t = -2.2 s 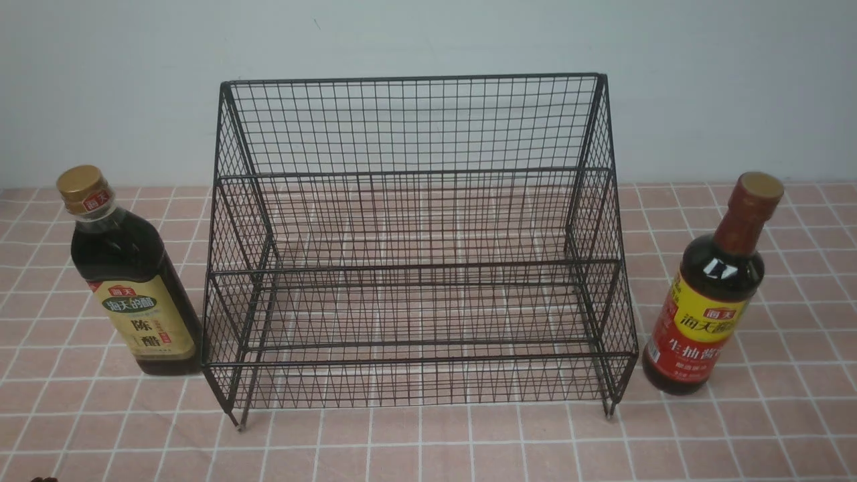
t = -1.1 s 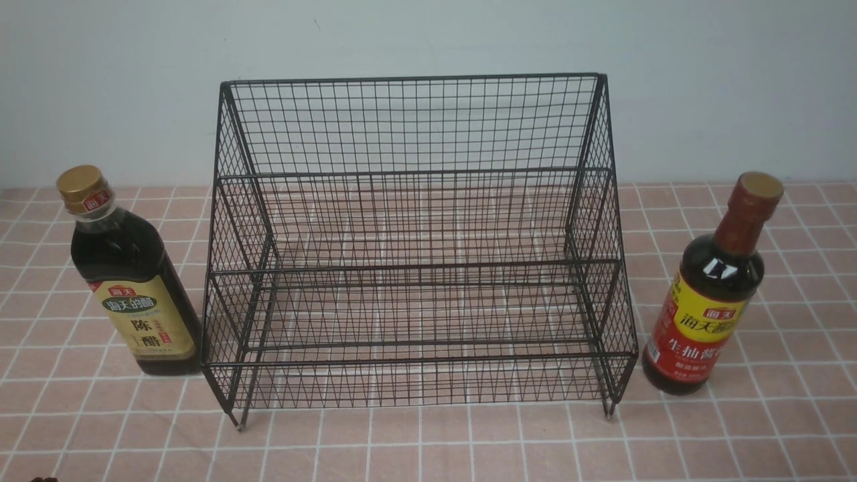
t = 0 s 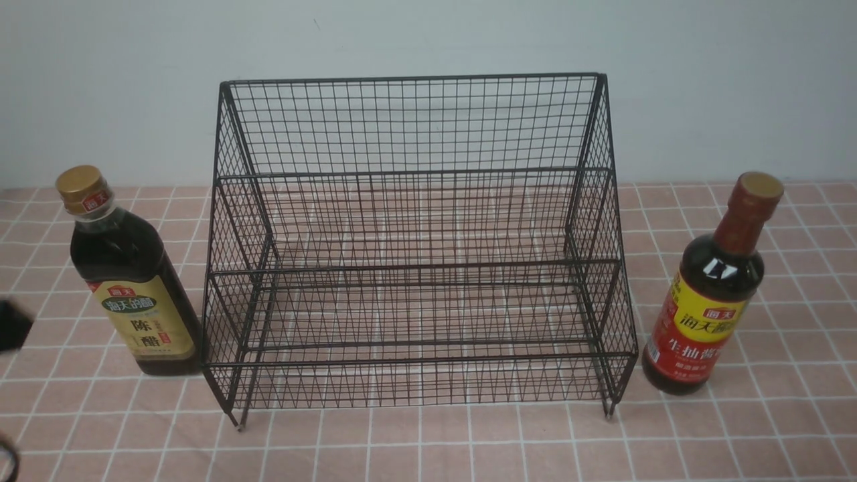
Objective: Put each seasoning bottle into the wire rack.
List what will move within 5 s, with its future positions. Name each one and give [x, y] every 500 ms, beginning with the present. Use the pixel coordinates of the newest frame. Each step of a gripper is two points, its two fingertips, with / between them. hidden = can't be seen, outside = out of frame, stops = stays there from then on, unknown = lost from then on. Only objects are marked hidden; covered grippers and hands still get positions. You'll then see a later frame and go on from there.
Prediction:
dark vinegar bottle with beige label: [131, 276] [131, 276] [131, 276] [84, 231] [152, 164] [229, 112] [285, 172] [314, 204] [336, 226] [360, 232] [383, 228]
robot's left gripper: outside [10, 148]/[98, 136] [68, 184]/[136, 174] [57, 125]/[99, 124] outside outside [242, 33]/[278, 27] [278, 101]/[312, 95] [278, 85]/[328, 93] [259, 33]/[289, 39] outside

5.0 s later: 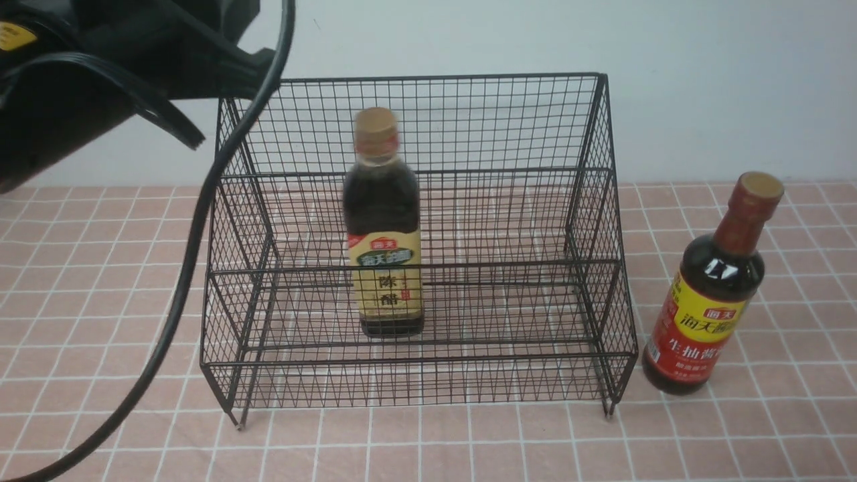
robot's left gripper: outside [239, 27]/[239, 27] [16, 212]/[16, 212] outside outside outside outside stops

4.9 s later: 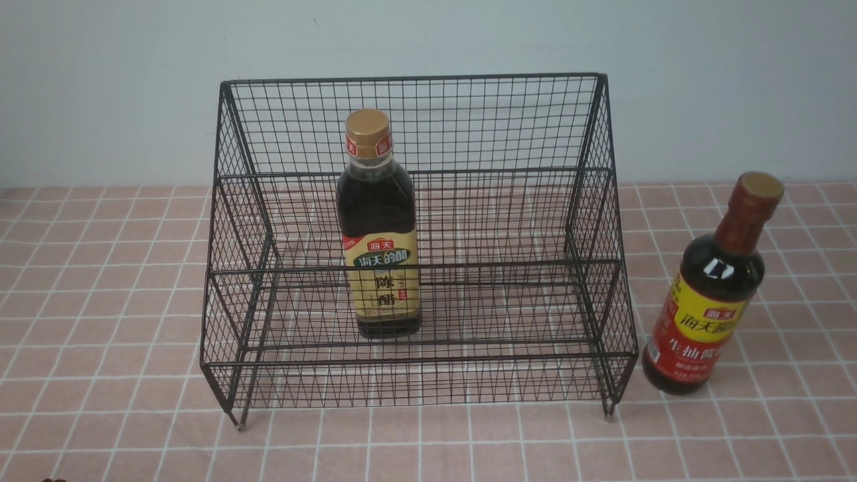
soy sauce bottle with red and yellow label: [711, 288] [711, 288] [714, 286] [733, 235] [743, 61] [630, 46] [559, 72] [550, 140] [543, 162] stops
robot's right gripper: outside [732, 155]/[797, 148] [692, 201]/[748, 197] [734, 132]/[770, 125] outside outside outside [530, 29]/[560, 23] [521, 79]/[548, 73] [526, 40]/[579, 30] outside

